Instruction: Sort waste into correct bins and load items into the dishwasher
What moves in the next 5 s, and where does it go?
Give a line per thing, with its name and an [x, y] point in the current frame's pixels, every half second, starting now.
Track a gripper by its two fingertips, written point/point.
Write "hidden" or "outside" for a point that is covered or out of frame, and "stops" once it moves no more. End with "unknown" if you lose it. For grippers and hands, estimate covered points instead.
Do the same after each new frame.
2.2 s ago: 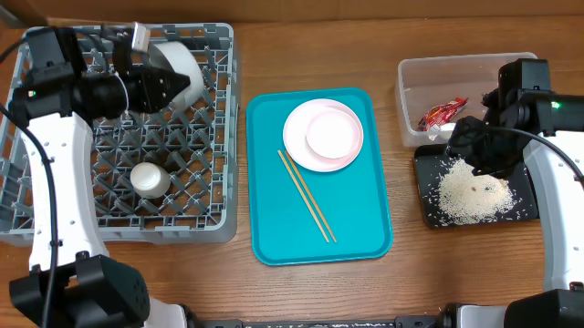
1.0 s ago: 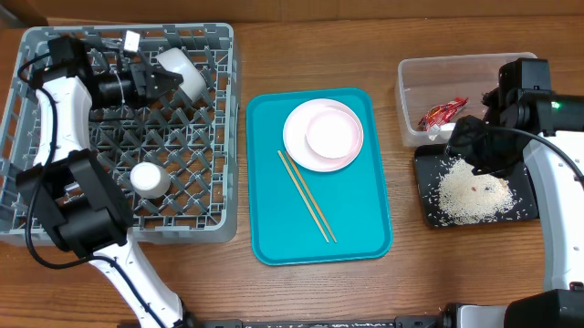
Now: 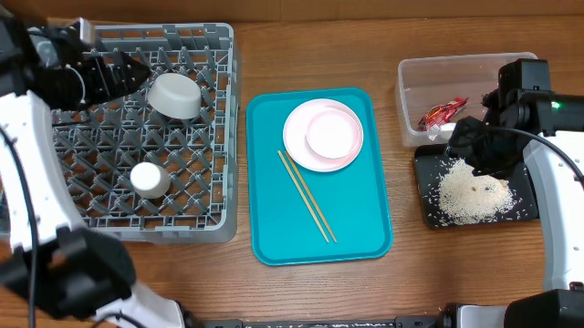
wooden chopstick: [303, 196] [303, 196] [303, 196] [303, 196] [302, 196] [296, 200] [286, 196] [283, 173] [242, 138] [213, 133] [212, 142]
robot's left gripper: [117, 85]/[151, 71] [191, 134]/[236, 118] [263, 186]/[304, 163] [270, 205]/[308, 183] [270, 213]/[307, 193] [281, 209]/[294, 202] [287, 206]/[287, 206] [282, 173]/[282, 173] [233, 131]/[234, 131] [212, 134]/[212, 134] [200, 140]/[223, 138]
robot's right gripper: [446, 152]/[473, 164] [453, 156]/[485, 170] stops

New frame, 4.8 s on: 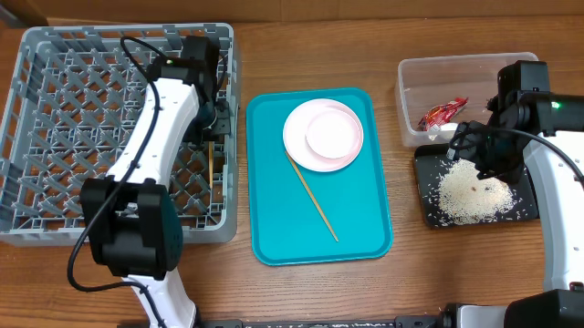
wooden chopstick: [311, 196] [311, 196] [311, 196] [311, 196] [308, 197] [299, 201] [280, 169] [215, 135] [218, 146] [215, 149] [213, 151]
robot's left gripper: [209, 138]/[214, 137] [205, 139]/[230, 136] [285, 160]/[320, 153] [292, 192]/[324, 182] [296, 198]/[313, 192] [304, 203]/[304, 203] [278, 164]/[278, 164] [217, 128]/[217, 128] [200, 135]/[222, 134] [221, 112]/[250, 112] [318, 113]/[348, 133]

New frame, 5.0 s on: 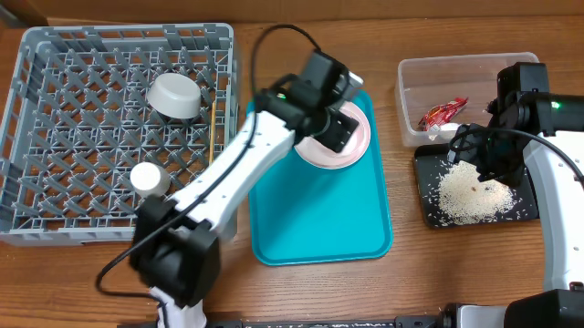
pink bowl: [337, 131] [337, 131] [332, 130] [256, 112] [209, 118] [197, 131] [185, 133] [176, 136] [167, 142] stops
robot's left gripper: [318, 113]/[348, 133] [334, 148]/[345, 158] [333, 155]/[333, 155] [280, 115]/[280, 115] [221, 115]/[221, 115] [202, 124]/[202, 124] [195, 121]/[195, 121] [159, 153]/[165, 131] [131, 126]/[152, 110] [208, 104]/[250, 111] [321, 130]/[354, 157]

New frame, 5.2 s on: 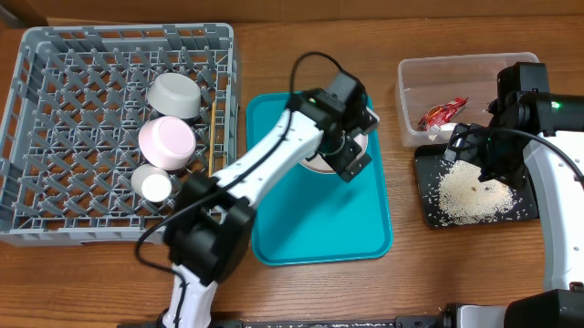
pale pink plate: [328, 137] [313, 146] [283, 120] [255, 103] [235, 106] [217, 109] [219, 112] stops
robot's left gripper: [329, 143]/[359, 171] [337, 175]/[337, 176] [329, 153]/[329, 153] [253, 86]/[253, 86] [237, 85]/[237, 85] [212, 103]/[220, 99] [167, 115]/[203, 102] [105, 132]/[160, 117] [114, 148]/[168, 133] [129, 186]/[187, 179] [134, 195]/[191, 187]

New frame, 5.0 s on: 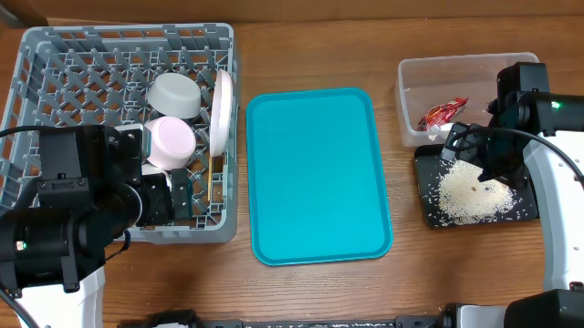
robot's left gripper: [134, 195]/[191, 187] [134, 194]/[191, 187] [134, 194]/[191, 187] [134, 194]/[191, 187] [135, 195]/[191, 187] [134, 165]/[190, 159] [149, 183]/[201, 183] [150, 185]/[201, 184] [159, 194]/[207, 192] stops

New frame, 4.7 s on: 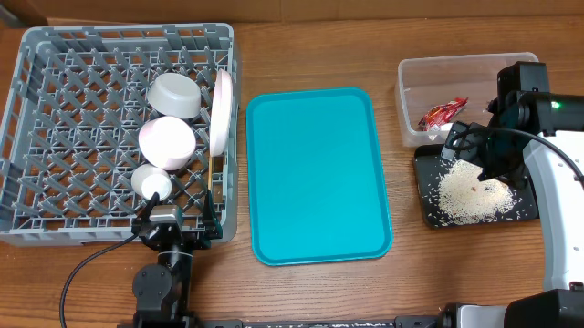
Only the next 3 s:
robot's right gripper: [447, 155]/[495, 176] [456, 150]/[506, 172] [480, 100]/[536, 117] [460, 157]/[514, 160] [441, 175]/[489, 175] [430, 183]/[475, 184] [430, 183]/[475, 184]

